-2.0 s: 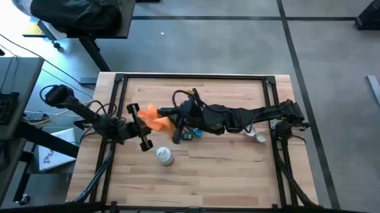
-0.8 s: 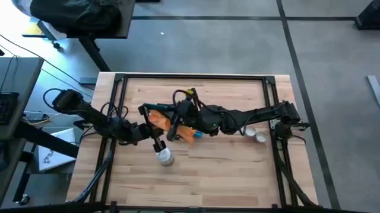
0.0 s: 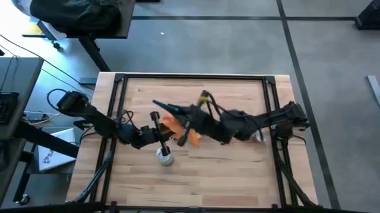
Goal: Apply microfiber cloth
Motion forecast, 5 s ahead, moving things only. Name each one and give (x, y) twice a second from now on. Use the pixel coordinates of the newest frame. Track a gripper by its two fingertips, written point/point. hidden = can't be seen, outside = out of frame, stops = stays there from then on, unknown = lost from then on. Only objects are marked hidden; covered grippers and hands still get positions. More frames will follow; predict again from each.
orange microfiber cloth: (180, 129) (170, 126) (168, 122) (168, 121) (169, 120) (169, 121) (170, 127) (184, 139) (191, 145) (197, 151) (206, 155)
dark tablet: (172, 111) (212, 137) (217, 155) (213, 159) (209, 159) (207, 159) stops
left gripper: (177, 130)/(178, 132) (165, 125)/(165, 127) (164, 121)/(164, 123) (164, 119)/(164, 121) (164, 118)/(164, 120) (164, 119)/(164, 121) (163, 126)/(163, 129) (177, 140)/(177, 143) (179, 145)/(178, 151) (178, 148)/(177, 157) (174, 154)/(172, 166)
right gripper: (175, 109)/(174, 113) (203, 141)/(206, 140) (206, 157)/(208, 156) (202, 159)/(204, 158) (198, 159)/(200, 157) (195, 158)/(200, 157) (195, 158)/(204, 156) (191, 156)/(199, 147) (198, 155)/(204, 147) (208, 154)/(212, 149) (218, 152)/(220, 150)

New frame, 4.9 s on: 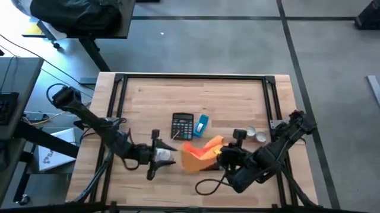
orange microfiber cloth: (202, 155) (221, 156) (228, 156) (224, 156) (217, 157) (213, 159) (211, 161) (208, 161) stops
white-capped bottle: (165, 156) (165, 156) (165, 156) (166, 151) (167, 142) (167, 138) stops
left gripper: (178, 150)/(176, 162) (161, 171)/(158, 180) (162, 175)/(161, 180) (169, 162)/(170, 164) (171, 156)/(172, 158) (179, 162)/(179, 163) (189, 164)/(189, 166) (193, 164)/(193, 166) stops
right gripper: (216, 153)/(218, 151) (227, 148)/(229, 146) (231, 146)/(232, 143) (226, 146)/(228, 144) (215, 147)/(216, 145) (208, 153)/(208, 150) (203, 157)/(204, 154) (197, 157)/(198, 155) (192, 156)/(193, 154) stops

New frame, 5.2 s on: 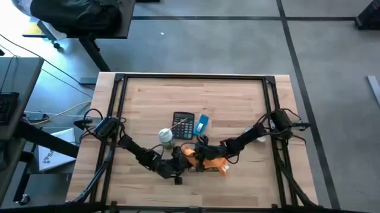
orange microfiber cloth: (205, 159) (207, 158) (214, 171) (213, 162) (221, 175) (216, 172) (223, 177) (224, 181) (214, 171) (223, 182) (222, 176)
dark tablet: (204, 161) (205, 162) (205, 166) (206, 163) (205, 168) (204, 171) stops
left gripper: (192, 164)/(192, 166) (192, 164)/(192, 166) (192, 163)/(192, 164) (193, 160)/(193, 162) (192, 162)/(193, 163) (192, 161)/(192, 163) (192, 158)/(193, 160) (193, 155)/(194, 157) stops
right gripper: (190, 154)/(191, 151) (195, 150)/(196, 147) (198, 167)/(199, 164) (203, 156)/(204, 154) (208, 169)/(209, 166) (203, 166)/(204, 164) (209, 173)/(210, 170) (209, 179)/(209, 177) (199, 174)/(199, 172) (207, 187)/(207, 185) (205, 180)/(204, 178)

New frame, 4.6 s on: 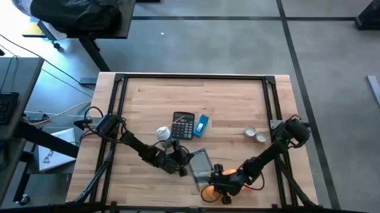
orange microfiber cloth: (224, 184) (221, 173) (223, 172) (228, 177) (230, 182) (232, 187) (233, 189) (230, 186) (237, 195) (229, 193) (223, 193)
right gripper: (208, 189)/(208, 187) (204, 177)/(204, 175) (205, 173)/(205, 171) (209, 174)/(209, 171) (209, 176)/(209, 173) (210, 178)/(210, 175) (209, 176)/(209, 174) (208, 168)/(208, 165) (214, 181)/(214, 179) (206, 178)/(206, 175) (200, 178)/(199, 175)

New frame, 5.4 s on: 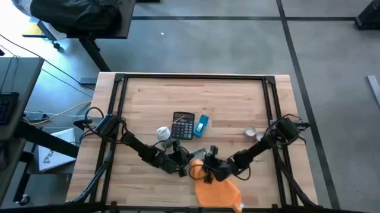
orange microfiber cloth: (216, 188) (217, 193) (223, 200) (209, 196) (201, 186) (200, 166) (216, 118) (207, 141) (207, 144) (210, 139) (214, 135)
dark tablet: (202, 169) (202, 169) (202, 169) (201, 167) (201, 163) (198, 157) stops
left gripper: (194, 154)/(195, 156) (194, 155)/(194, 156) (194, 155)/(194, 157) (191, 153)/(191, 155) (183, 153)/(184, 155) (181, 159)/(181, 160) (182, 164)/(182, 166) (188, 168)/(188, 170) (191, 167)/(191, 169) stops
right gripper: (198, 166)/(198, 164) (197, 175)/(197, 173) (202, 186)/(201, 184) (198, 174)/(197, 172) (190, 156)/(191, 154) (198, 141)/(199, 138) (216, 118)/(217, 116) (198, 149)/(198, 146) (193, 154)/(194, 152) (196, 147)/(196, 144) (204, 139)/(205, 137)

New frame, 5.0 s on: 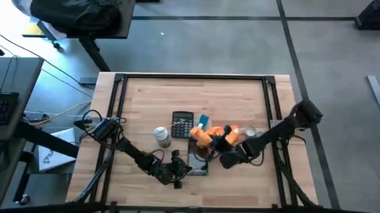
orange microfiber cloth: (214, 135) (212, 144) (208, 142) (205, 141) (205, 130) (204, 145) (201, 131) (206, 134) (209, 139) (219, 132) (227, 127)
right gripper: (204, 139)/(205, 137) (195, 160)/(196, 157) (192, 157)/(193, 154) (189, 154)/(190, 151) (188, 142)/(189, 140) (190, 161)/(191, 159) (184, 142)/(185, 140) (189, 147)/(190, 145) (191, 156)/(192, 153) (200, 144)/(201, 141) (209, 136)/(211, 134)

